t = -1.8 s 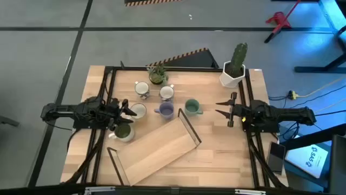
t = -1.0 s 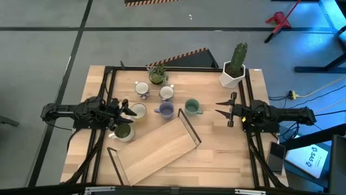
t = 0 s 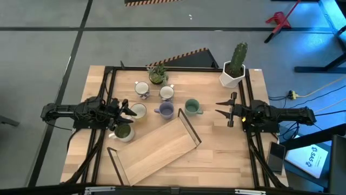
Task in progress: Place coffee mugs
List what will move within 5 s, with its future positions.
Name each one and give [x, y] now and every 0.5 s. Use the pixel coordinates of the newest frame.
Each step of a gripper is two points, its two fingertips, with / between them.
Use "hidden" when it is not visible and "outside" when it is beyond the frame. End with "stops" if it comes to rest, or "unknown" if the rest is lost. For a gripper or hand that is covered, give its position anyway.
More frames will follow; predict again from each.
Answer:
robot's left gripper: [137, 116]/[133, 122] [137, 111]/[135, 118] [137, 109]/[134, 115] [126, 94]/[121, 100] [133, 101]/[132, 106] [119, 113]/[121, 118] [118, 118]/[120, 123] [121, 121]/[124, 126] [120, 125]/[122, 127] [121, 126]/[121, 126] [123, 124]/[123, 124]

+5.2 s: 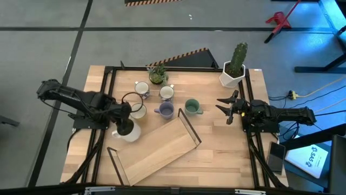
white mug with green interior: [129, 131] [139, 141] [138, 157] [136, 165] [136, 168] [135, 170] [135, 171] [135, 171] hidden hidden hidden
robot's left gripper: [127, 124]/[127, 124] [139, 132]/[139, 132] [137, 148]/[138, 148] [134, 155]/[134, 156] [136, 158]/[136, 158] [133, 161]/[133, 161] [132, 161]/[133, 162] [131, 158]/[131, 159] [132, 160]/[133, 161] [133, 161]/[133, 162] [132, 163]/[132, 163]

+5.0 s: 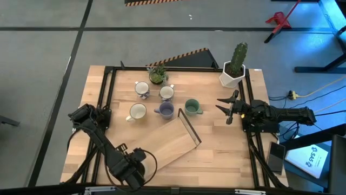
robot's left gripper: [132, 163]/[132, 163] [131, 163]/[131, 164] [131, 163]/[131, 164] [130, 164]/[131, 165] [132, 163]/[133, 165] [132, 159]/[134, 162] [132, 160]/[134, 163] [141, 138]/[144, 141] [164, 107]/[165, 110] [172, 93]/[173, 96] [172, 94]/[173, 97]

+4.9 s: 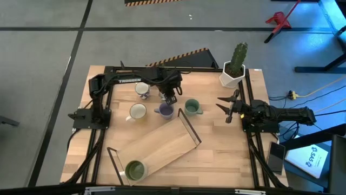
white patterned mug: [167, 94] [167, 94] [167, 94] [167, 94] [167, 94] [167, 93] [167, 92] [170, 104] [175, 124] [178, 134] [179, 136]
robot's left gripper: [171, 93]/[172, 96] [172, 95]/[173, 97] [170, 95]/[171, 98] [175, 94]/[176, 97] [173, 95]/[174, 100] [170, 97]/[171, 101] [172, 96]/[172, 96] [172, 96]/[172, 97] [170, 135]/[170, 136] [175, 144]/[175, 144] [177, 146]/[176, 146]

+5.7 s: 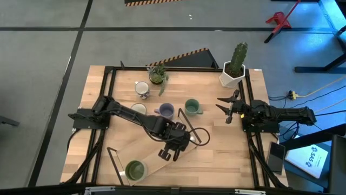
robot's left gripper: [179, 146]/[178, 147] [178, 147]/[178, 147] [179, 146]/[178, 148] [182, 147]/[180, 150] [182, 150]/[180, 154] [184, 148]/[182, 153] [179, 128]/[179, 133] [168, 96]/[170, 100] [148, 105]/[150, 108] [142, 117]/[144, 120] [144, 119]/[144, 120]

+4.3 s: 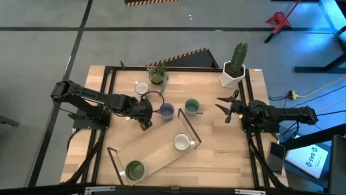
pale yellow mug: [138, 113] [138, 114] [149, 115] [153, 138] hidden hidden hidden hidden hidden hidden hidden
robot's left gripper: [145, 114]/[147, 117] [143, 119]/[143, 120] [152, 118]/[152, 118] [155, 140]/[155, 141] [160, 156]/[160, 157] [162, 159]/[162, 160] [161, 159]/[162, 159] [162, 159]/[163, 160] [163, 157]/[164, 160] [162, 157]/[163, 158] [160, 157]/[160, 158]

